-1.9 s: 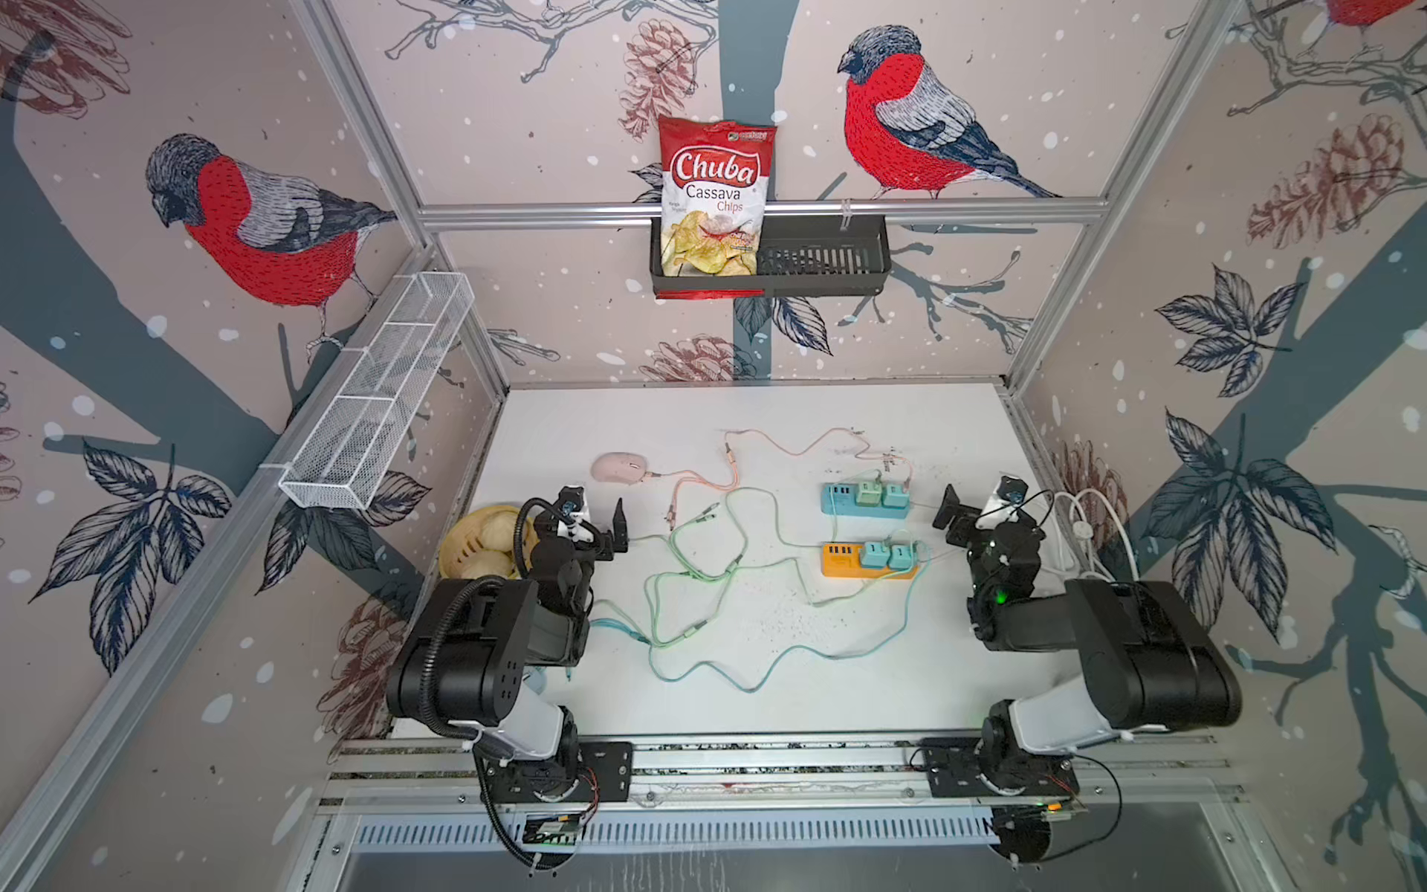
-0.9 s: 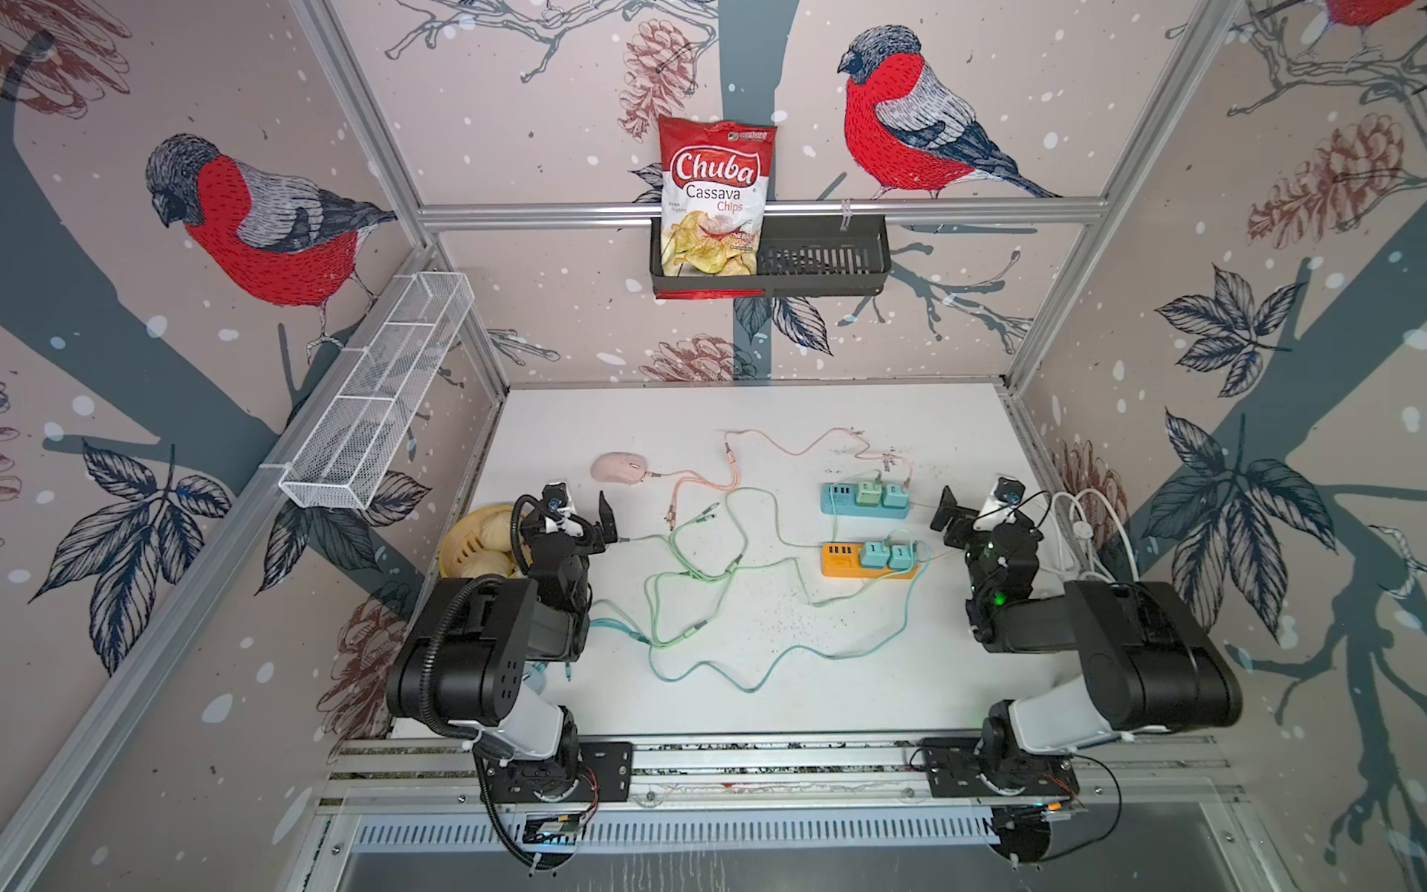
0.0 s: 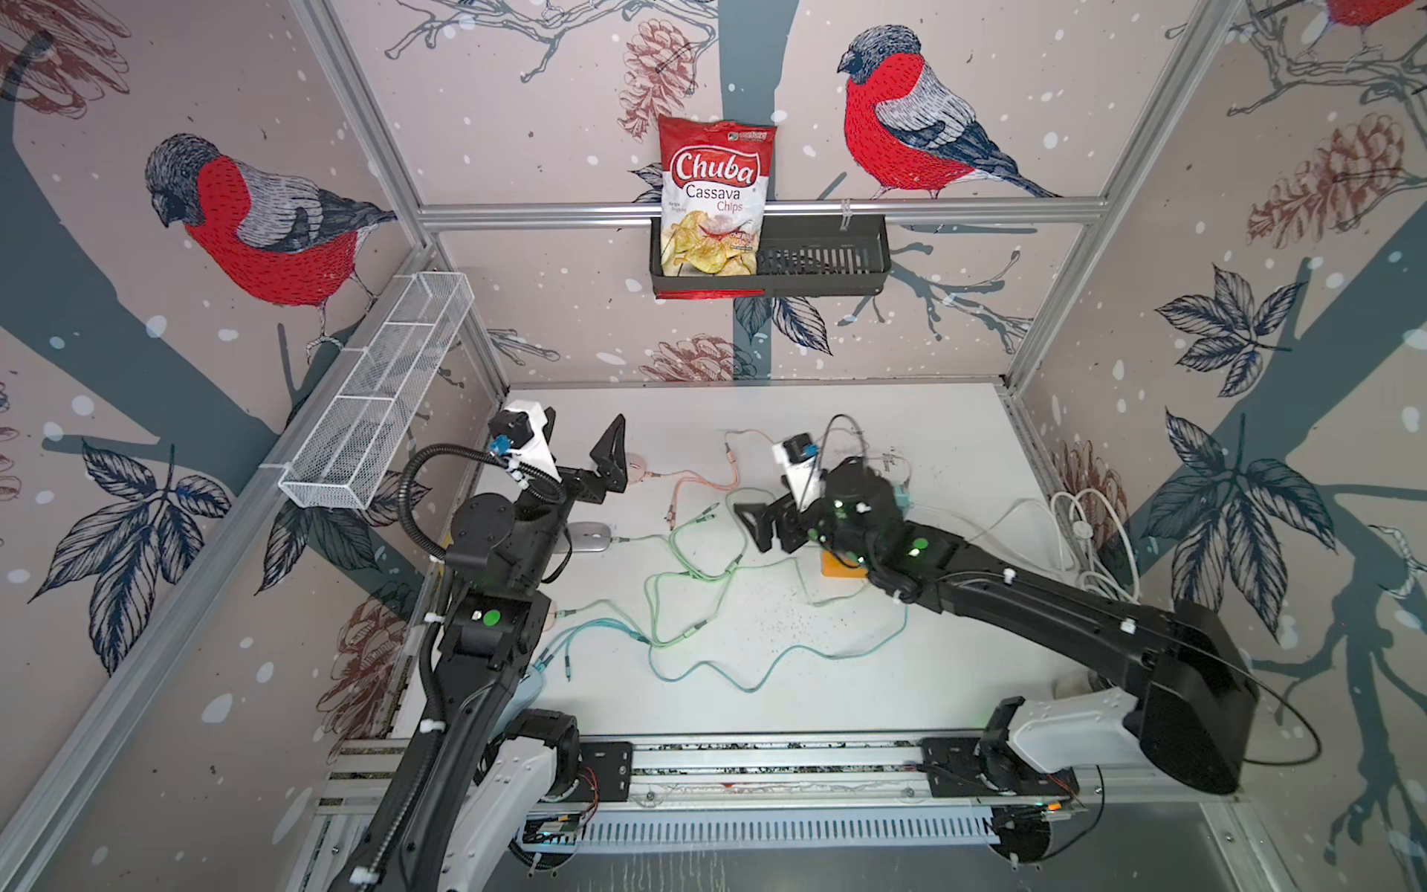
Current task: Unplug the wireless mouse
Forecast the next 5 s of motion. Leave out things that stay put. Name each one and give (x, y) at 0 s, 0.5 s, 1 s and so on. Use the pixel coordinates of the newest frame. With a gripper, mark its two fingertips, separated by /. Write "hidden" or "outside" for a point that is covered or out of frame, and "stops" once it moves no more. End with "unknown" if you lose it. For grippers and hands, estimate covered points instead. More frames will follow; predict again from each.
light blue wireless mouse: (513, 694) (513, 694) (513, 694) (513, 694) (535, 687) (592, 670) (678, 644) (685, 643) (687, 642) (687, 644) (672, 657)
teal multi-head charging cable: (747, 653) (747, 653) (747, 653) (747, 653) (756, 661) (787, 665) (833, 662) stops
robot's left gripper: (553, 409)/(620, 416) (519, 458)/(586, 453) (516, 454)/(584, 448) (532, 455)/(596, 450) (537, 451)/(601, 448) (566, 443)/(621, 440) (598, 437)/(647, 439) (597, 436)/(647, 441) (596, 443)/(648, 453) stops
robot's right gripper: (736, 508)/(781, 481) (587, 632)/(609, 587) (574, 651)/(587, 619) (602, 641)/(615, 613) (616, 645)/(620, 636) (703, 639)/(704, 637) (783, 618)/(792, 609) (727, 621)/(744, 593) (731, 621)/(740, 604) (724, 623)/(730, 611) (728, 659)/(732, 647)

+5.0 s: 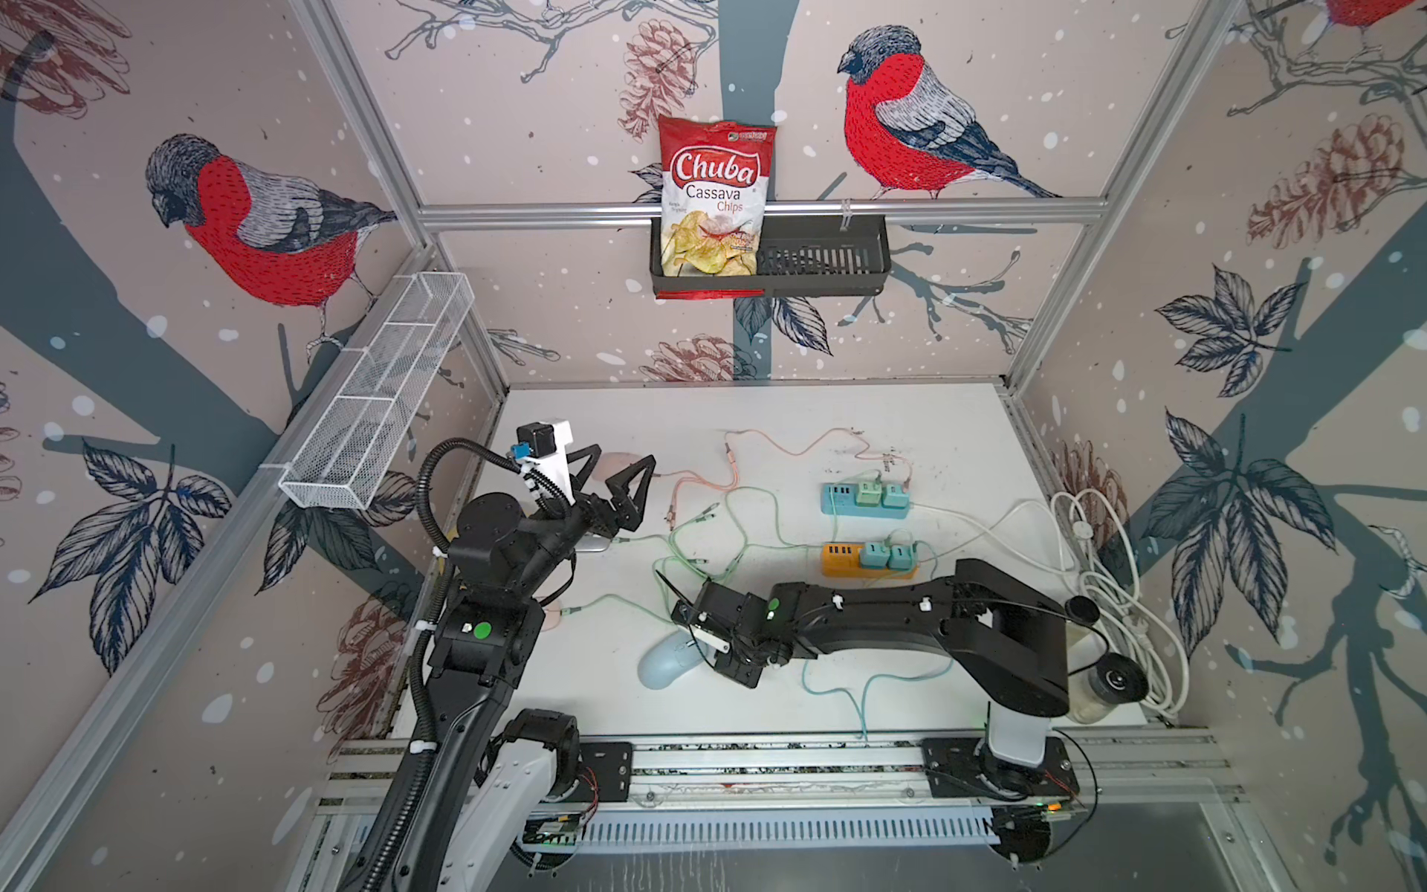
light blue wireless mouse: (671, 658) (673, 656) (664, 649) (653, 641) (648, 638) (665, 635) (713, 614) (747, 589) (762, 582) (761, 578) (747, 603)
teal multi-head charging cable: (836, 669) (836, 667) (832, 671) (827, 676) (825, 678) (829, 677) (846, 673) (863, 665) (870, 657) (870, 648) (864, 647)
robot's left gripper: (599, 447)/(651, 458) (599, 449)/(651, 460) (599, 450)/(651, 461) (598, 449)/(651, 459) (600, 442)/(652, 452) (603, 445)/(654, 454) (622, 448)/(666, 456) (695, 465)/(718, 482) (755, 519)/(759, 579) (755, 542)/(756, 615) (752, 531)/(758, 599)
robot's right gripper: (728, 658)/(733, 645) (722, 637)/(728, 621) (711, 641)/(717, 625) (703, 658)/(704, 654) (694, 666)/(696, 660) (715, 646)/(716, 644) (743, 614)/(744, 612) (781, 584)/(782, 583) (806, 580)/(807, 579) (806, 570)/(806, 569) (786, 567)/(786, 567)

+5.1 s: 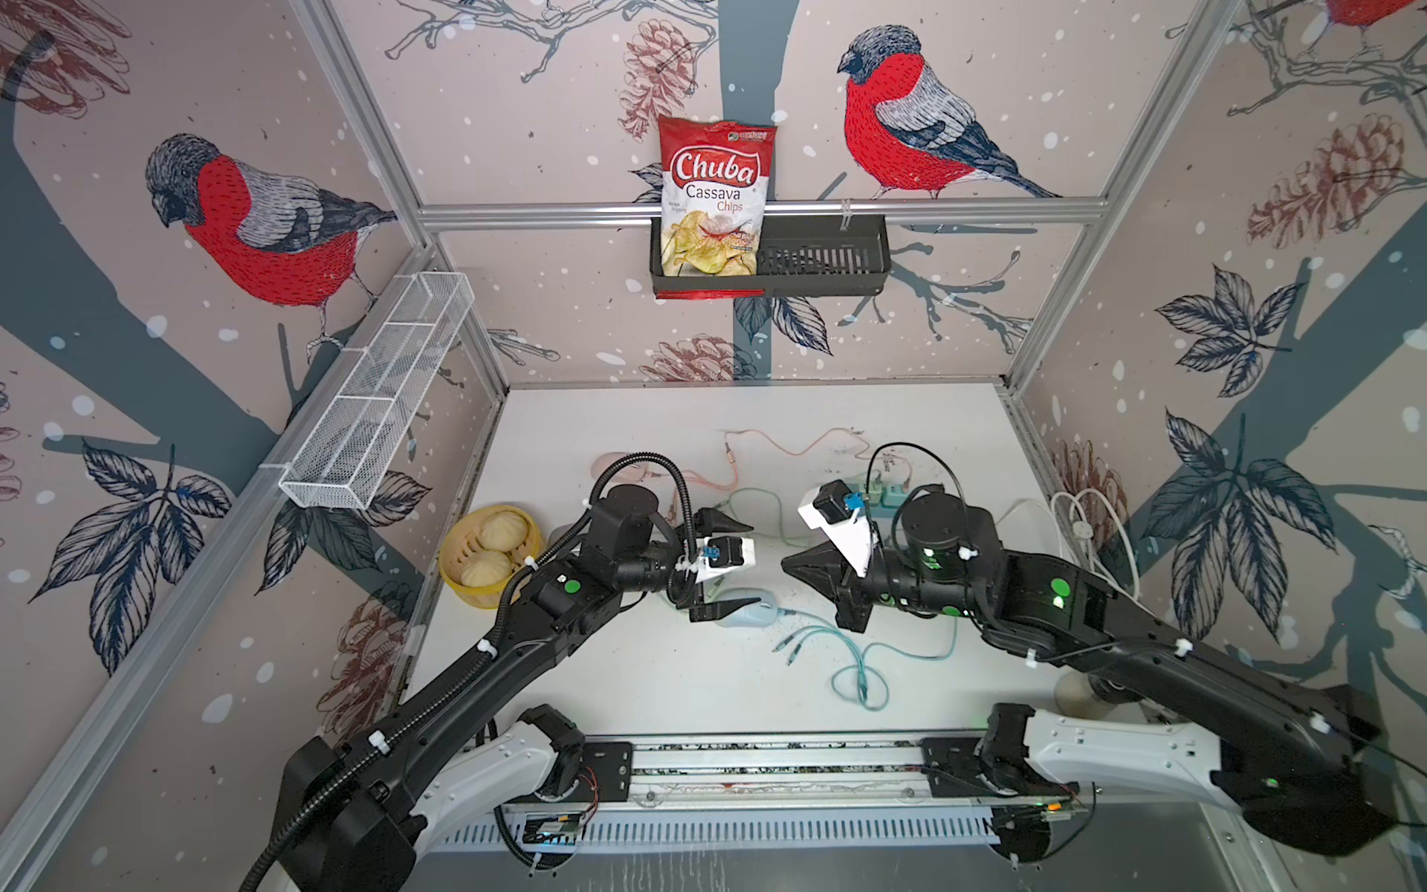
light blue wireless mouse: (745, 607) (745, 600) (745, 600) (740, 601) (727, 602) (751, 581) (781, 530) (789, 515) (787, 515) (783, 515) (734, 491)
teal multi-head charging cable: (863, 647) (876, 636) (876, 636) (876, 636) (878, 636) (883, 637) (885, 632) (885, 626) (885, 624) (885, 624) (858, 600)
robot's left gripper: (753, 531)/(758, 598) (707, 463)/(743, 516) (651, 434)/(704, 461) (652, 445)/(702, 474) (646, 444)/(696, 471) (677, 446)/(718, 467) (743, 488)/(755, 472) (781, 505)/(792, 496) (791, 512)/(802, 502) (782, 507)/(789, 501) (736, 488)/(741, 482)
robot's right gripper: (784, 565)/(784, 565) (801, 564)/(839, 540) (758, 630)/(781, 579) (757, 621)/(760, 575) (747, 627)/(747, 596) (771, 598)/(780, 563) (798, 552)/(816, 519) (795, 537)/(813, 504) (790, 536)/(807, 503) (788, 536)/(815, 490) (800, 546)/(813, 519)

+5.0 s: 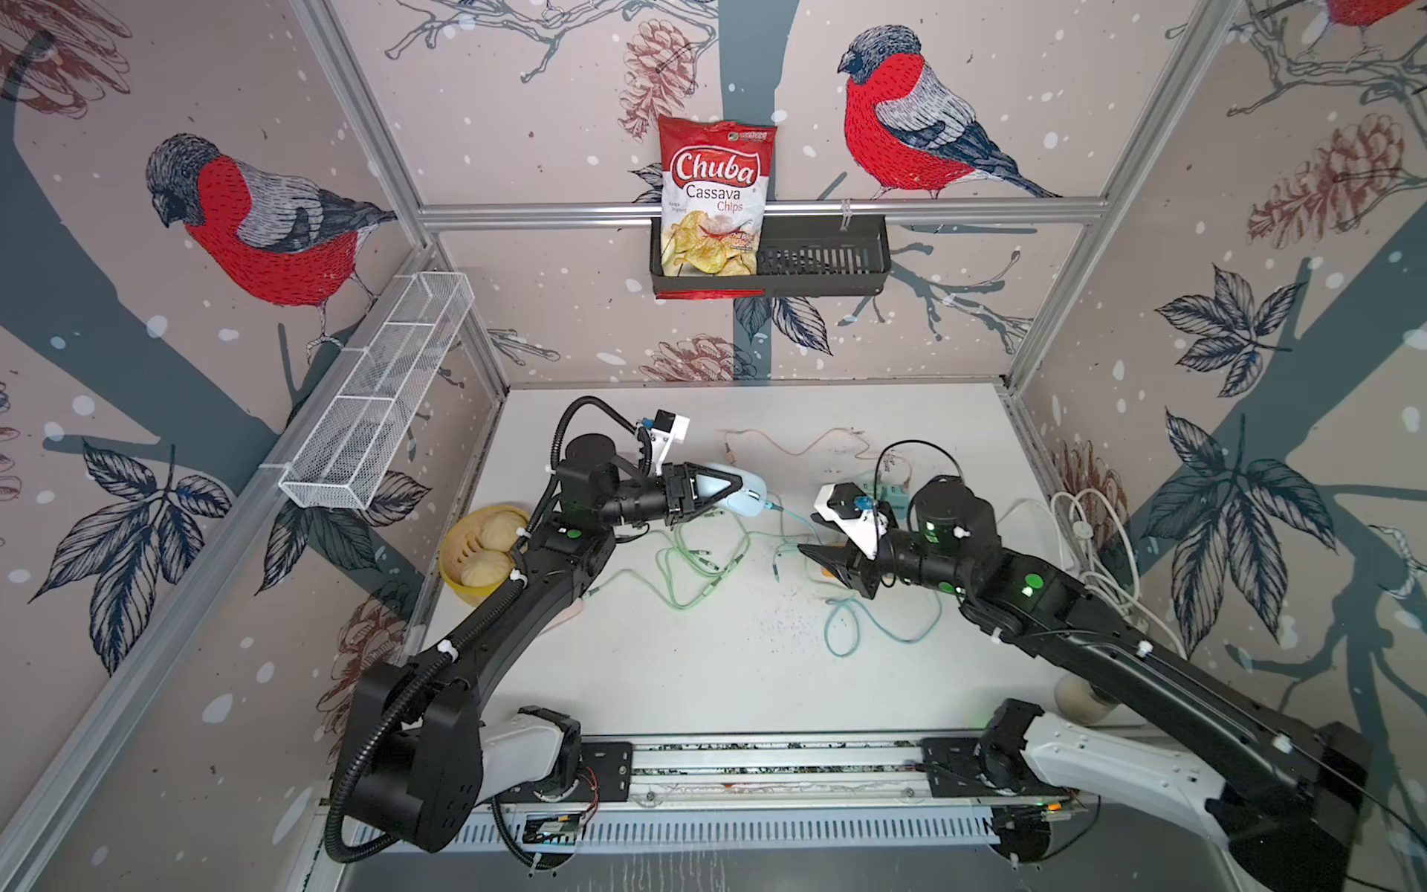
light blue wireless mouse: (734, 491) (734, 503) (731, 504) (718, 493) (712, 523) (693, 569) (688, 599) (683, 613) (674, 624) (653, 602) (647, 613)
teal multi-head charging cable: (858, 600) (856, 600) (854, 602) (861, 611) (857, 616) (850, 624) stops
robot's left gripper: (736, 488)/(741, 482) (736, 501)/(739, 495) (736, 503)/(738, 497) (725, 491)/(729, 486) (718, 511)/(723, 506) (695, 567)/(700, 561) (690, 600)/(695, 591) (688, 611)/(695, 602) (675, 631)/(685, 620) (654, 609)/(663, 597) (627, 633)/(647, 594)
robot's right gripper: (800, 546)/(813, 519) (768, 533)/(776, 513) (765, 525)/(766, 521) (797, 545)/(799, 540) (808, 554)/(811, 550) (798, 583)/(801, 579) (785, 584)/(788, 581) (773, 570)/(777, 567) (750, 547)/(754, 544) (752, 559)/(755, 556) (750, 560)/(753, 557)

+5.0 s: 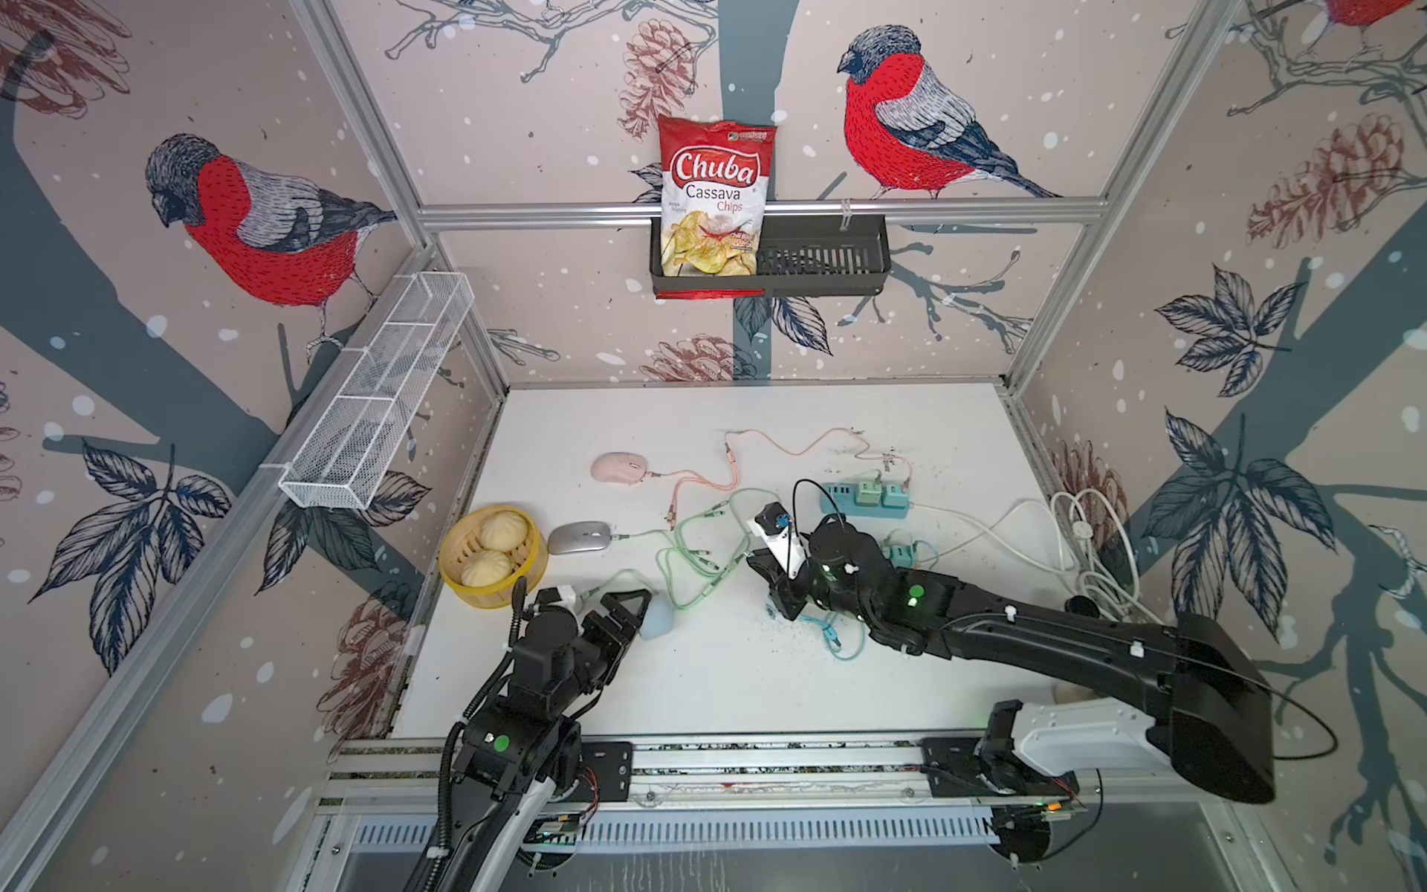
light blue wireless mouse: (647, 613) (669, 647) stops
teal USB charger plug: (903, 555) (903, 555) hidden (903, 555) (903, 555) (903, 561) (905, 560) (907, 558) (902, 549) (895, 537) (889, 526)
robot's left gripper: (627, 633)/(647, 594) (622, 660)/(637, 614) (704, 550)/(723, 535) (805, 506)/(831, 509) (821, 537)/(834, 543) (815, 546)/(829, 553) (829, 548)/(843, 556) (842, 538)/(856, 545) (826, 516)/(840, 523) (813, 520)/(828, 527) (818, 553)/(829, 559)
robot's right gripper: (750, 560)/(753, 557) (761, 565)/(763, 562) (766, 573)/(802, 540) (934, 473)/(982, 496) (919, 534)/(940, 547) (930, 538)/(950, 552) (926, 569)/(935, 577) (877, 580)/(889, 586) (910, 578)/(917, 583) (936, 546)/(936, 547) (920, 532)/(920, 533)

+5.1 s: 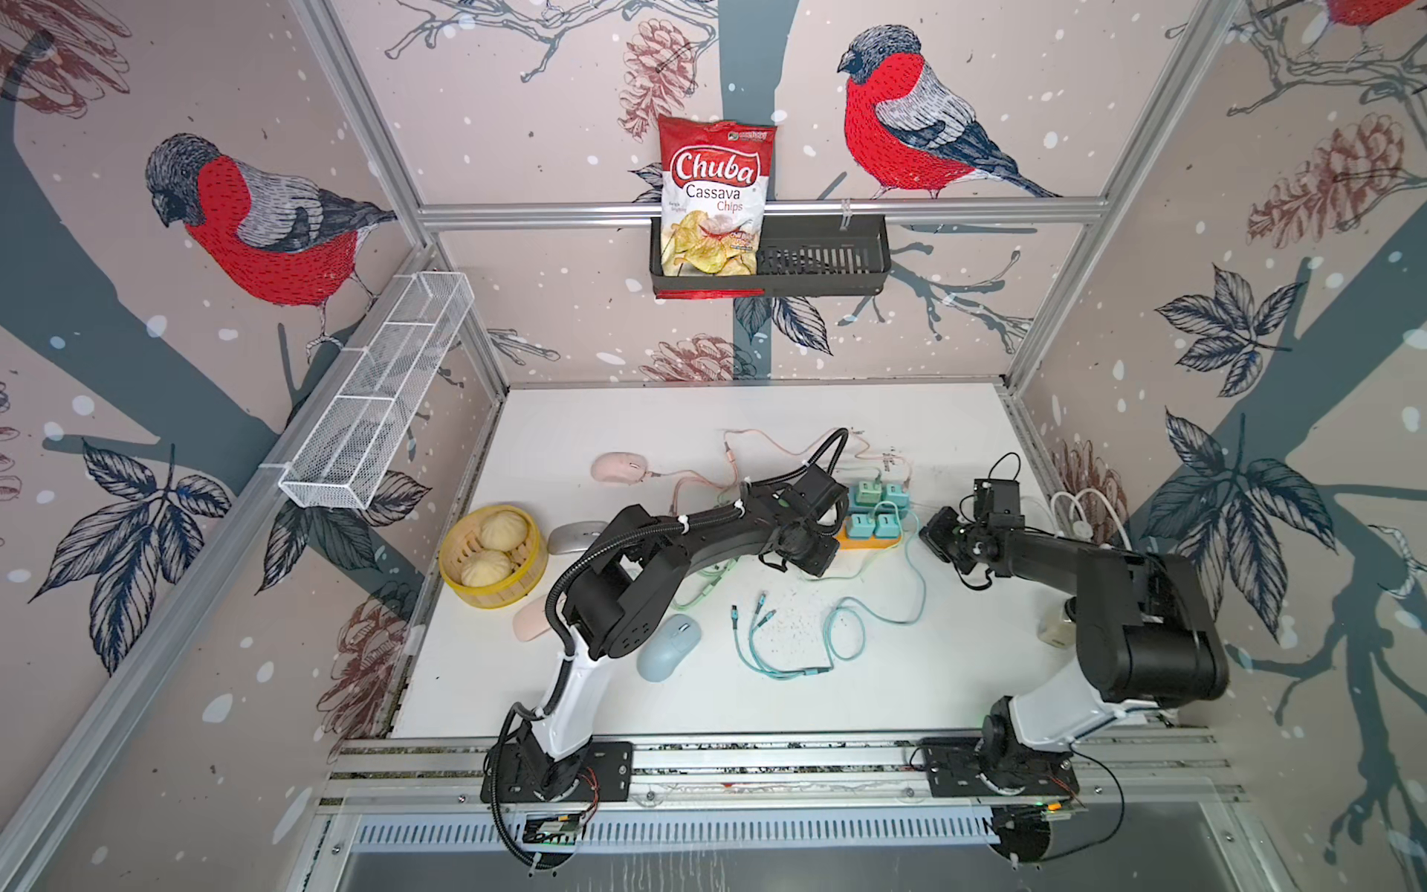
teal USB charger plug: (887, 524) (887, 524) (878, 546) (873, 553) (867, 560) (865, 560) (865, 557) (864, 556) (871, 545) (892, 521) (885, 513)
robot's left gripper: (815, 555)/(825, 562) (813, 552)/(823, 558) (811, 544)/(822, 550) (800, 536)/(816, 544) (799, 518)/(823, 528) (803, 517)/(827, 527) (807, 517)/(830, 527) (808, 517)/(831, 526) (810, 515)/(832, 524) (790, 509)/(816, 519) (802, 490)/(830, 509)
robot's right gripper: (922, 536)/(923, 537) (915, 520)/(916, 521) (896, 561)/(896, 561) (891, 566)/(903, 574) (885, 561)/(901, 565) (876, 571)/(892, 574) (862, 569)/(887, 570) (862, 561)/(880, 562) (864, 547)/(874, 546) (906, 518)/(919, 519) (861, 531)/(871, 525)

